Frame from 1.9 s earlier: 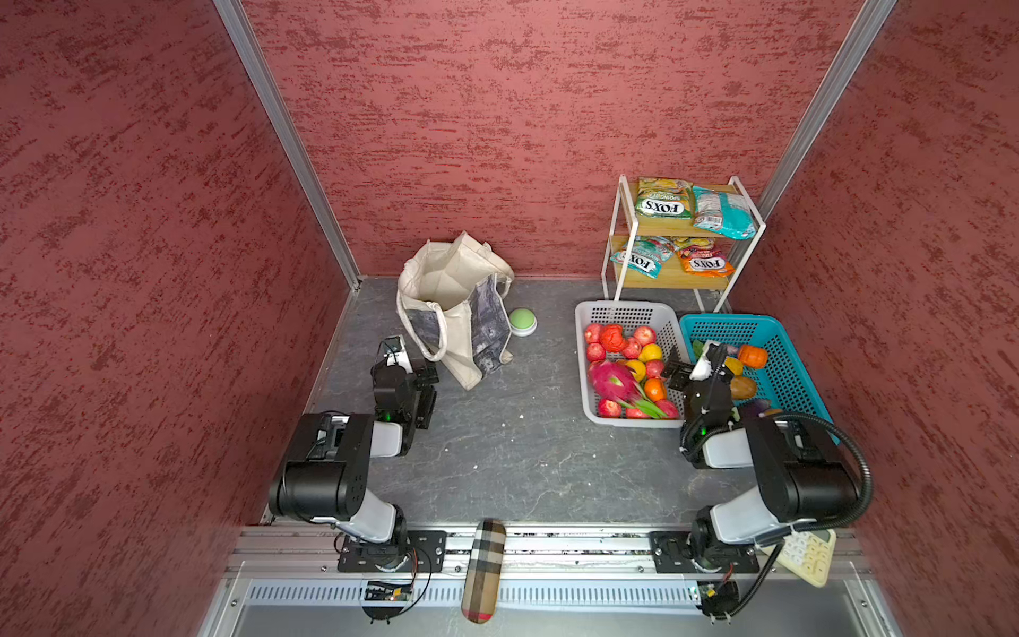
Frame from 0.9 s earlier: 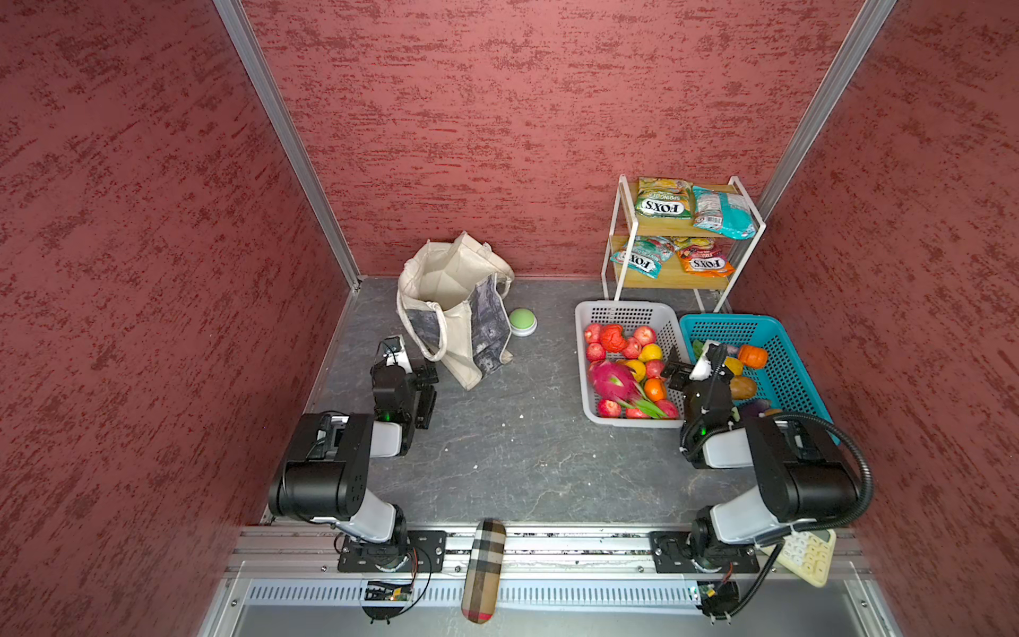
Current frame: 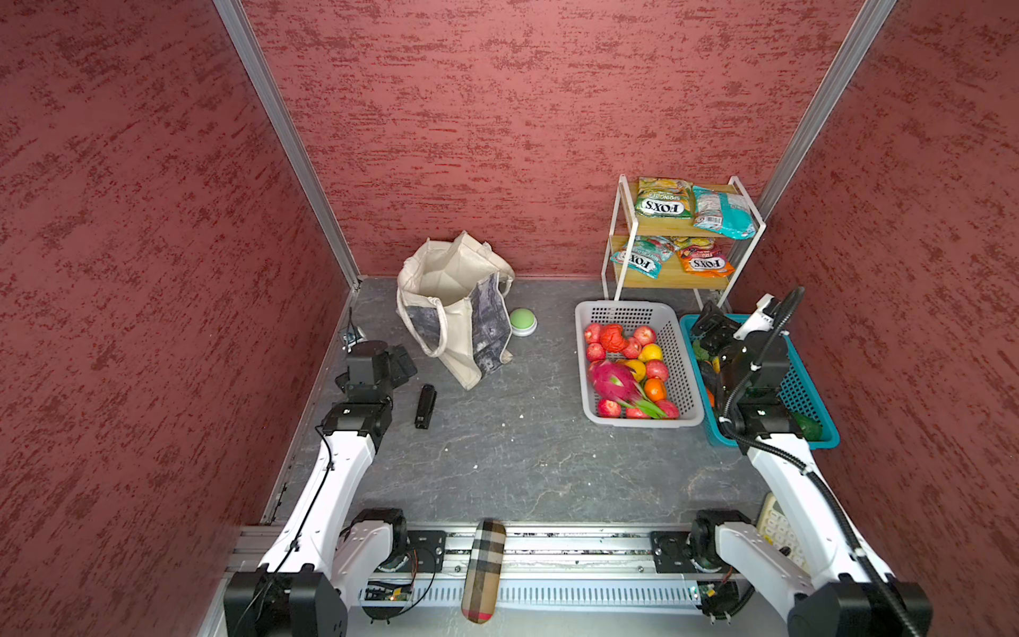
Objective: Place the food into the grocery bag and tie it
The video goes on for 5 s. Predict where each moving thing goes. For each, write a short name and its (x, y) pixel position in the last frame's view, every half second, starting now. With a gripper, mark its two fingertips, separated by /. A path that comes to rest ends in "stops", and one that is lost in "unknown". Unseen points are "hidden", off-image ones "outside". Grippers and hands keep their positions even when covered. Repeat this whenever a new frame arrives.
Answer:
cream canvas tote bag: (457, 306) (457, 306) (457, 306) (457, 306) (457, 306) (457, 306) (457, 304) (454, 305) (492, 303) (504, 309) (501, 314)
robot's left gripper: (360, 371)/(399, 351) (355, 376)/(390, 350) (360, 354)/(389, 323) (381, 318)/(403, 288) (401, 288)/(421, 262) (404, 290)/(419, 275) (418, 286)/(419, 284) (441, 258)/(441, 258) (467, 257)/(468, 257) (485, 254)/(486, 254) (487, 260)/(487, 260)
robot's right gripper: (708, 303)/(746, 323) (672, 327)/(704, 348) (596, 333)/(628, 347) (575, 324)/(607, 336) (557, 312)/(590, 321) (541, 300)/(574, 306) (534, 293)/(567, 298) (550, 284)/(582, 292) (596, 291)/(617, 309) (575, 308)/(591, 327) (553, 325)/(565, 338)

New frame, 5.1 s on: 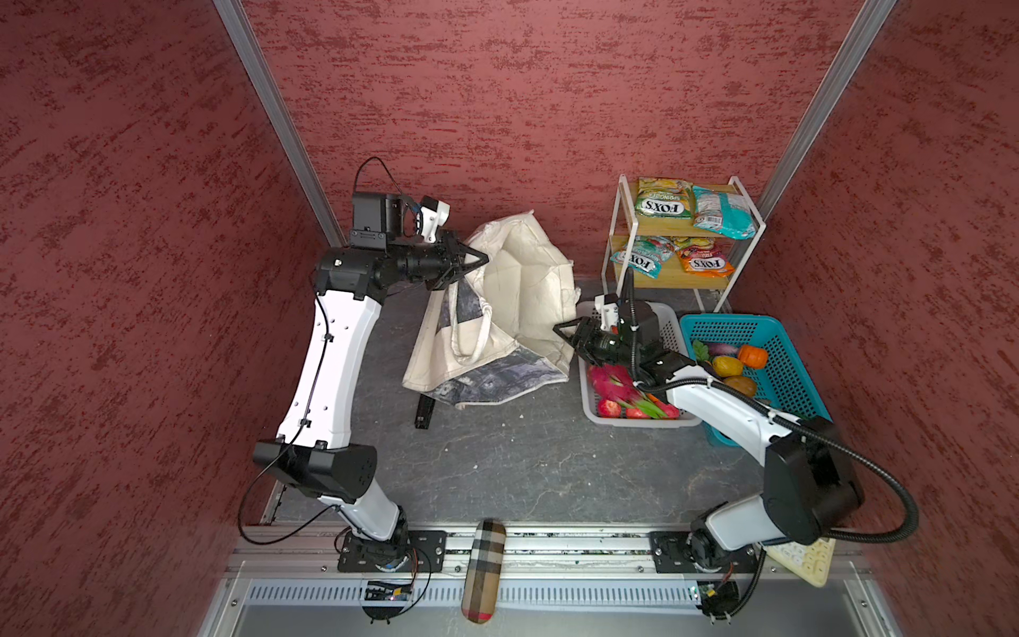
cream canvas tote bag: (500, 315) (514, 315) (518, 345) (515, 377) stops
robot's left gripper: (486, 259)/(487, 259) (467, 277)/(468, 276) (441, 342)/(441, 342) (426, 365)/(426, 365) (444, 374)/(458, 368) (439, 374)/(439, 374) (439, 366)/(444, 365) (439, 367)/(452, 362) (439, 364)/(439, 364) stops
robot's right gripper: (553, 328)/(563, 339) (562, 332)/(562, 332) (595, 316)/(596, 316) (596, 350)/(597, 350) (577, 364)/(587, 365) (589, 362)/(590, 362) (588, 367)/(594, 367) (576, 351)/(602, 356) (599, 330)/(630, 336) (612, 351)/(651, 352) (620, 396)/(653, 369)

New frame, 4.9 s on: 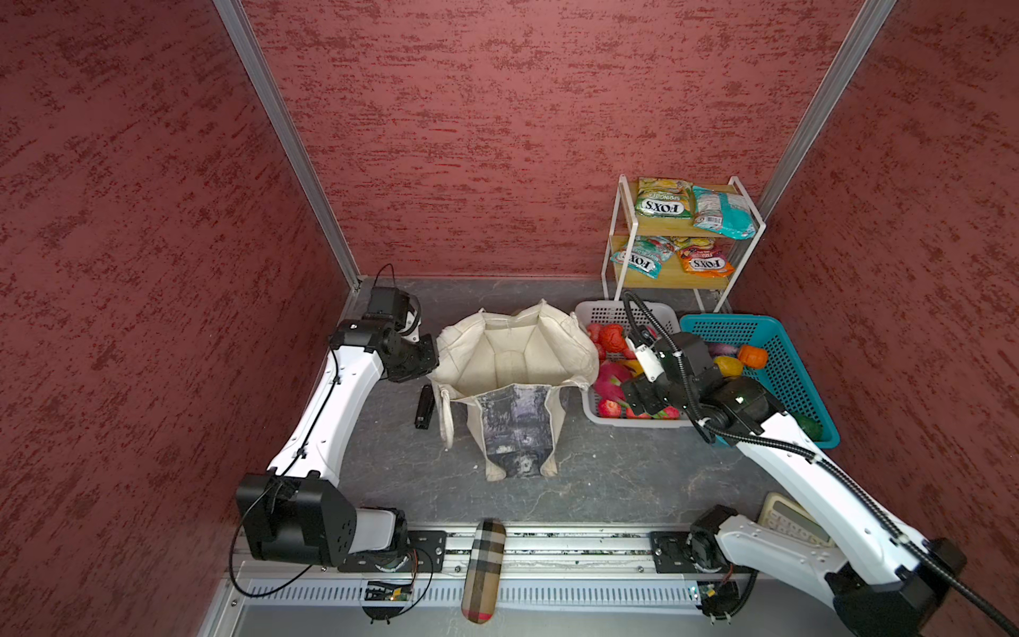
pink dragon fruit: (618, 384) (618, 384) (618, 384) (618, 384) (618, 383) (632, 366) (640, 320) (541, 330) (521, 340) (507, 352) (506, 368)
robot's right gripper: (622, 388)/(658, 366) (620, 402)/(643, 369) (614, 400)/(633, 366) (609, 403)/(625, 370) (609, 397)/(624, 370) (619, 384)/(640, 360) (631, 335)/(659, 311) (545, 348)/(558, 313) (522, 352)/(530, 318) (511, 373)/(516, 341) (512, 391)/(516, 361)

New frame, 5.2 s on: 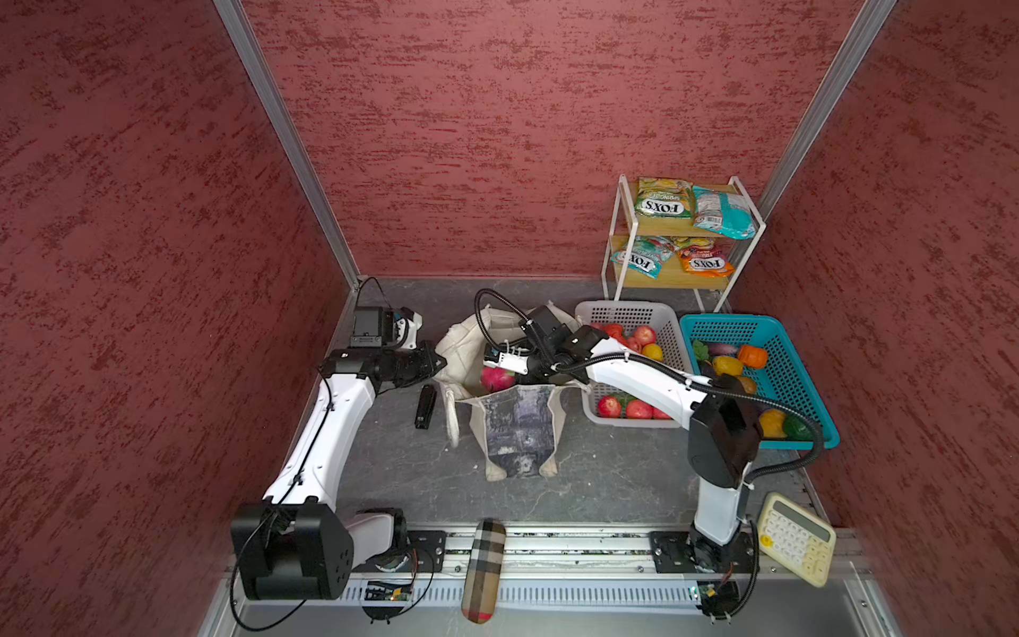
red tomato: (613, 338) (613, 338) (613, 338) (613, 338) (613, 338) (612, 338) (610, 338) (613, 328) (617, 317) (606, 299) (554, 323)
robot's right gripper: (509, 394)/(514, 365) (506, 393)/(515, 355) (521, 301)/(557, 266) (649, 307)/(687, 317) (627, 327)/(648, 349) (617, 322)/(632, 352) (610, 322)/(622, 352) (611, 326)/(620, 352) (611, 310)/(623, 334) (603, 284)/(624, 298) (543, 323)/(568, 329)

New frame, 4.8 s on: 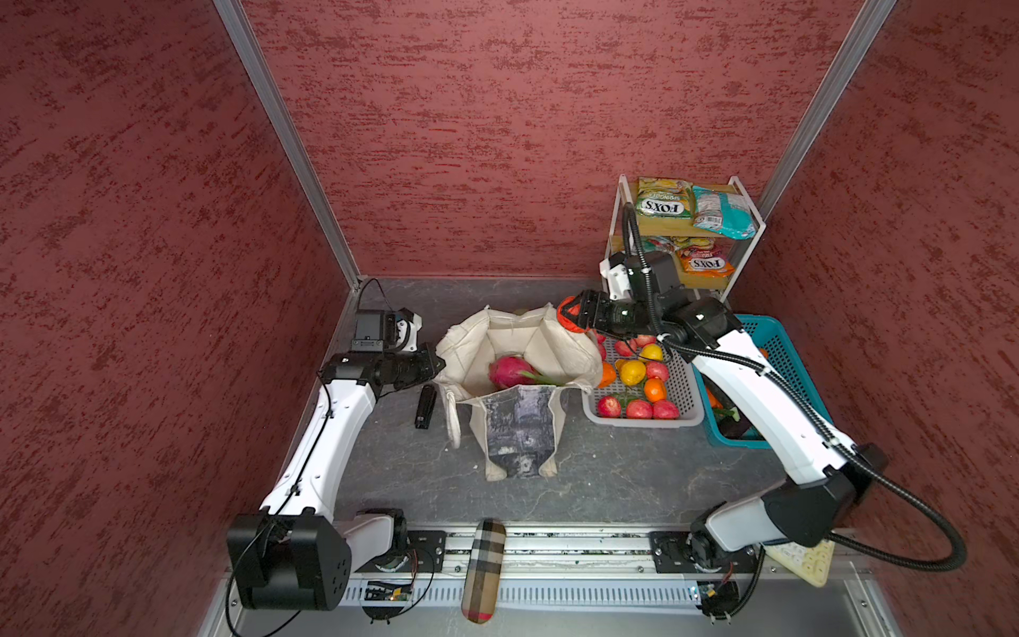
red tomato: (572, 314) (528, 336) (508, 369) hidden hidden hidden hidden hidden hidden hidden hidden
robot's right gripper: (562, 312)/(586, 320) (516, 336)/(542, 340) (493, 361)/(521, 359) (496, 376)/(523, 372) (495, 370)/(532, 361) (568, 273)/(617, 274) (658, 344)/(688, 367) (625, 366)/(639, 393) (615, 360)/(624, 387) (604, 356)/(613, 385) (604, 357)/(612, 380)

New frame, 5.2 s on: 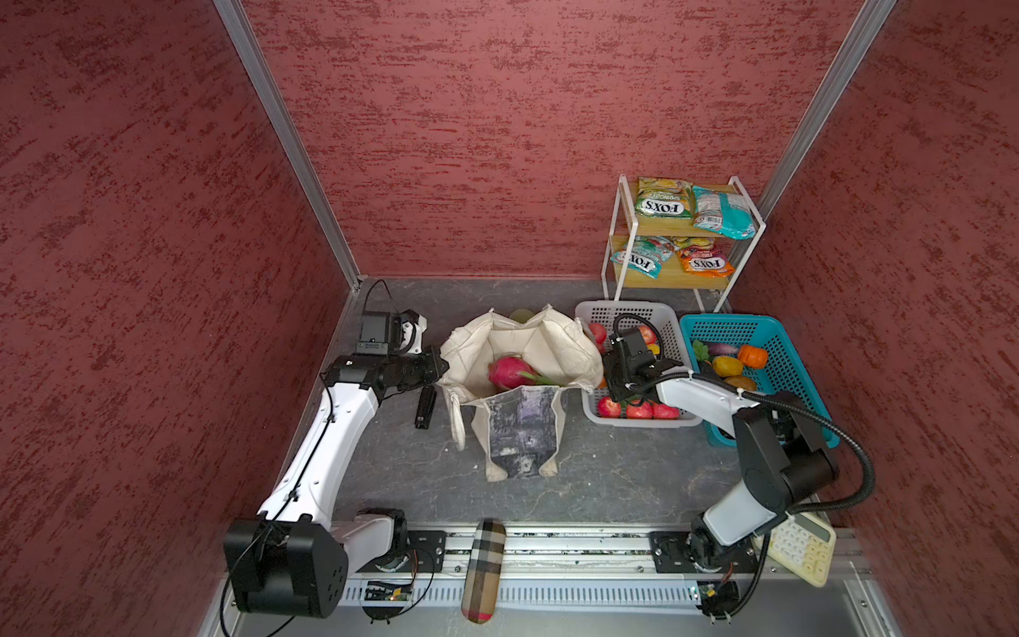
orange fruit: (603, 376) (604, 376) (606, 374) (626, 351) (613, 335) (551, 328) (521, 361) (520, 372) (509, 381) hidden hidden
robot's right gripper: (601, 360)/(610, 386) (598, 360)/(606, 385) (599, 360)/(605, 381) (625, 339)/(630, 361) (627, 304)/(640, 322) (542, 319)/(563, 326) (510, 352)/(533, 353) (511, 365)/(534, 365) (498, 374)/(521, 373) (492, 387)/(528, 382) (492, 349)/(535, 343)

